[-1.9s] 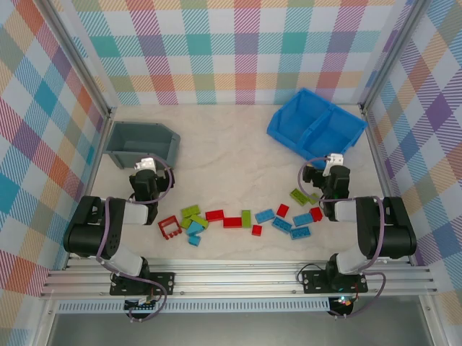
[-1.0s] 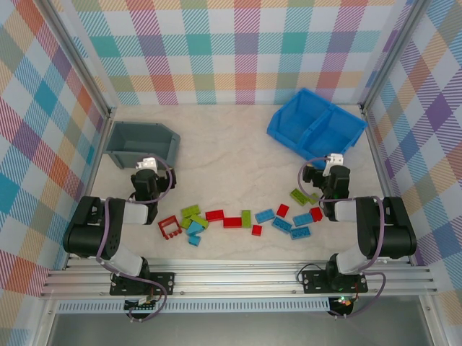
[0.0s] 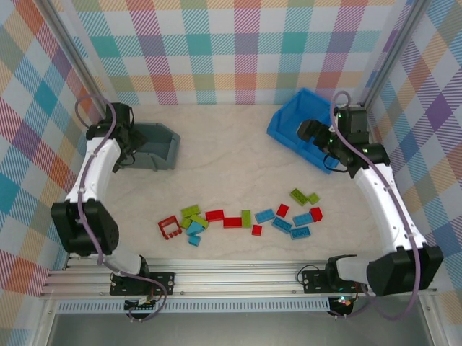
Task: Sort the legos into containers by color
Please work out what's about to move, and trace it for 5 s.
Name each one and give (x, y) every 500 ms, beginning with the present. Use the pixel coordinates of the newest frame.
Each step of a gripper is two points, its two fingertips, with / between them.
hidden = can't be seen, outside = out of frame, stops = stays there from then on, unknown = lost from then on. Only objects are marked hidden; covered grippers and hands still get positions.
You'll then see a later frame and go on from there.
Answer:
grey bin: (142, 146) (142, 146) (159, 147) (176, 147) (194, 144) (201, 145) stops
blue two-compartment bin: (316, 130) (316, 130) (316, 130) (314, 131) (304, 133) (278, 141) (270, 143) stops
robot's left gripper: (116, 163)/(136, 143) (126, 164)/(137, 149) (137, 154)/(138, 152) (158, 147)/(160, 146) (175, 142)/(177, 141) (183, 140)/(184, 139) (185, 140)/(187, 139) (187, 140)/(189, 139) (175, 132)/(190, 129) (174, 174)/(192, 172) (179, 238)/(197, 240)
robot's right gripper: (303, 129)/(325, 140) (292, 127)/(312, 139) (306, 114)/(322, 126) (310, 118)/(324, 127) (308, 124)/(313, 126) (270, 136)/(275, 136) (267, 136)/(272, 137) (263, 137)/(268, 137) (259, 126)/(276, 128) (248, 160)/(268, 156) (240, 260)/(255, 244)

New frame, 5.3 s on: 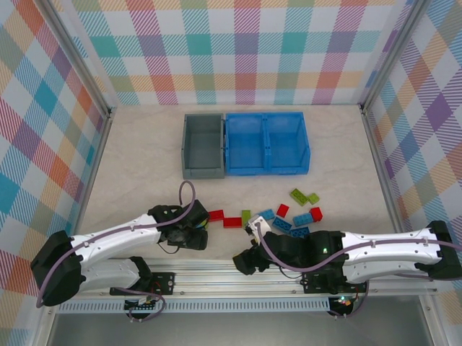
long green brick: (299, 197) (299, 197) (299, 197) hidden hidden hidden (299, 197) (299, 197) (299, 197) (296, 189) (290, 165)
robot's left gripper: (183, 240)/(201, 242) (189, 241)/(200, 243) (201, 217)/(210, 218) (197, 160)/(205, 159) (196, 164)/(209, 163) (194, 144)/(211, 141) (229, 213)/(245, 215) (242, 219)/(259, 222) (242, 218)/(259, 220) (242, 217)/(258, 219) (243, 193)/(262, 195)
robot's right gripper: (235, 257)/(251, 243) (238, 252)/(256, 239) (241, 229)/(260, 220) (229, 182)/(249, 178) (231, 180)/(252, 177) (258, 174)/(278, 175) (283, 196)/(304, 196) (284, 197)/(304, 193) (291, 196)/(304, 193) (292, 195)/(300, 193) (282, 151)/(289, 151)

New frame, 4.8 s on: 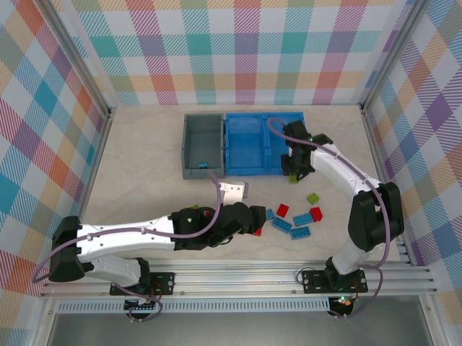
long green brick: (293, 174) (286, 151) (280, 157) (279, 159) (279, 159) (279, 159) hidden hidden hidden (279, 159) (279, 159)
red frame piece: hidden (170, 227) (170, 227) (170, 227) (170, 227) (173, 208) (214, 159) (248, 136) (251, 144) (250, 150) (250, 150)
robot's left gripper: (243, 206)/(261, 208) (270, 176)/(290, 181) (267, 181)/(287, 186) (165, 214)/(184, 207) (155, 238)/(165, 233) (160, 228)/(160, 228) (207, 153)/(207, 153) (242, 136)/(242, 136) (242, 143)/(244, 143) (241, 136)/(249, 136) (249, 177)/(265, 180)
robot's right gripper: (288, 171)/(296, 170) (281, 149)/(288, 149) (275, 148)/(289, 151) (235, 175)/(250, 169) (206, 237)/(217, 227) (204, 235)/(215, 225) (244, 167)/(260, 166) (264, 152)/(281, 155) (262, 156)/(279, 159) (271, 167)/(288, 169) (304, 183)/(323, 193)

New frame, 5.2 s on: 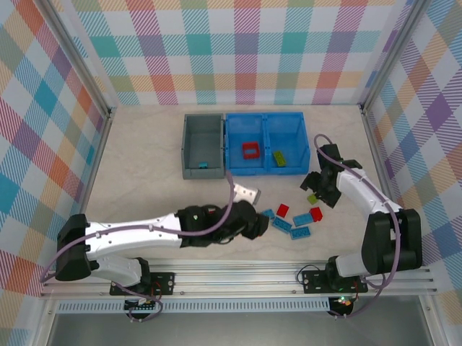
square green brick: (313, 198) (313, 198) hidden hidden (288, 160) stops
robot's left gripper: (249, 211)/(264, 216) (251, 212)/(266, 217) (244, 207)/(260, 212) (230, 187)/(248, 188) (214, 200)/(231, 201) (193, 211)/(210, 208) (166, 218)/(184, 211) (168, 214)/(188, 206) (184, 211)/(200, 206) (180, 230)/(198, 229) (187, 230)/(205, 233)
robot's right gripper: (306, 189)/(324, 200) (307, 194)/(318, 204) (304, 188)/(312, 192) (287, 148)/(294, 149) (283, 154)/(298, 155) (279, 139)/(298, 141) (265, 182)/(283, 178) (246, 211)/(262, 203) (240, 213)/(257, 204) (239, 216)/(256, 208) (239, 216)/(256, 208)

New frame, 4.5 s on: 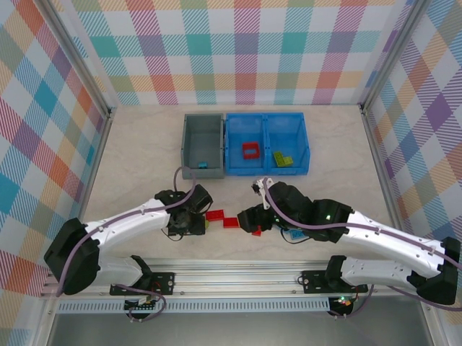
robot's left gripper: (180, 230)/(198, 229) (187, 230)/(205, 233) (195, 230)/(210, 232) (197, 226)/(207, 227) (187, 218)/(198, 218) (197, 154)/(208, 153) (198, 149)/(211, 147) (193, 139)/(209, 136) (208, 215)/(224, 216) (242, 228)/(258, 231) (250, 224)/(267, 228)
robot's right gripper: (239, 216)/(256, 208) (239, 216)/(256, 208) (239, 217)/(256, 210) (239, 217)/(256, 209) (240, 215)/(257, 208) (232, 184)/(251, 179) (233, 180)/(252, 176) (255, 179)/(275, 177) (277, 193)/(299, 195) (308, 204)/(326, 220) (311, 206)/(320, 222)

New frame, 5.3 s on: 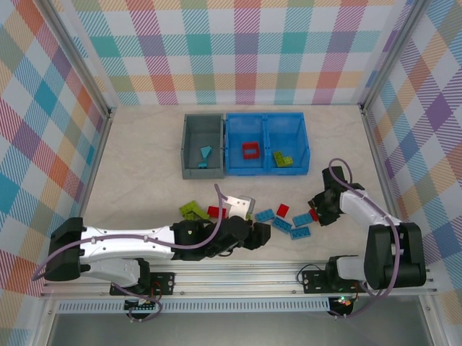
square red brick: (315, 214) hidden (245, 159) stops
long blue brick: (265, 216) (265, 216) (265, 216) (265, 216) (265, 216) (265, 216) hidden hidden hidden hidden (203, 162)
robot's left gripper: (252, 222)/(268, 227) (212, 192)/(230, 193) (199, 185)/(217, 184) (201, 188)/(219, 187) (223, 196)/(241, 200) (253, 211)/(267, 223) (257, 210)/(268, 222) (259, 211)/(264, 217) (216, 169)/(223, 170) (200, 156)/(207, 155) (205, 160)/(212, 159)
robot's right gripper: (313, 209)/(319, 218) (269, 164)/(280, 169) (240, 156)/(250, 158) (236, 158)/(252, 162) (253, 141)/(272, 145) (295, 196)/(315, 198) (297, 201)/(317, 203) (296, 201)/(315, 204) (265, 196)/(283, 193) (220, 206)/(238, 196) (219, 204)/(238, 195)

